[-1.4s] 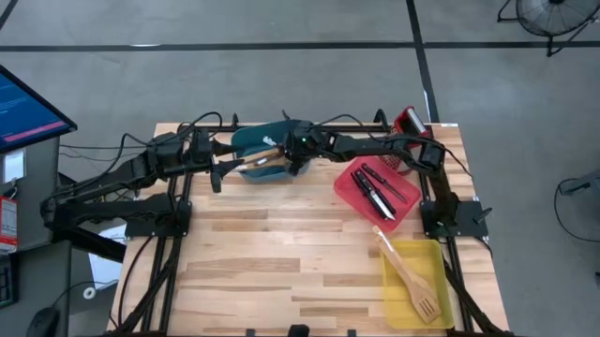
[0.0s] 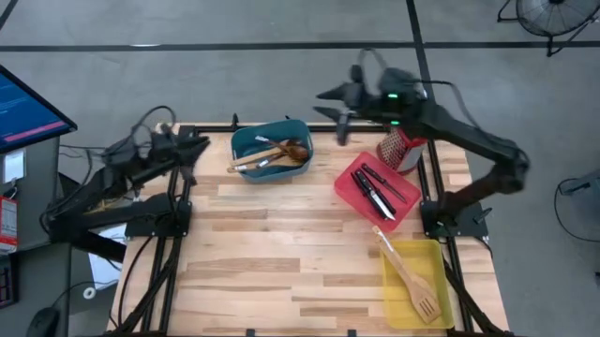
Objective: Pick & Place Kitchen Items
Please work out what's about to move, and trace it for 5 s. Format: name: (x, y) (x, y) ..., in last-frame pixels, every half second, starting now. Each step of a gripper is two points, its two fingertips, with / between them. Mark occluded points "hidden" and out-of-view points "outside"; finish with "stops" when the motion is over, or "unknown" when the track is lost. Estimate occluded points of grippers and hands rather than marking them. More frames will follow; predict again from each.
robot's left gripper: (213, 138)/(215, 142) (203, 149)/(203, 149) (219, 160)/(219, 160) (229, 168)/(229, 168) (235, 174)/(235, 174) (236, 179)/(236, 179) (235, 174)/(235, 174) stops
robot's right gripper: (308, 109)/(312, 96) (364, 127)/(364, 126) (370, 146)/(370, 145) (374, 155)/(374, 155) (376, 166)/(376, 166) (373, 175)/(373, 174) stops

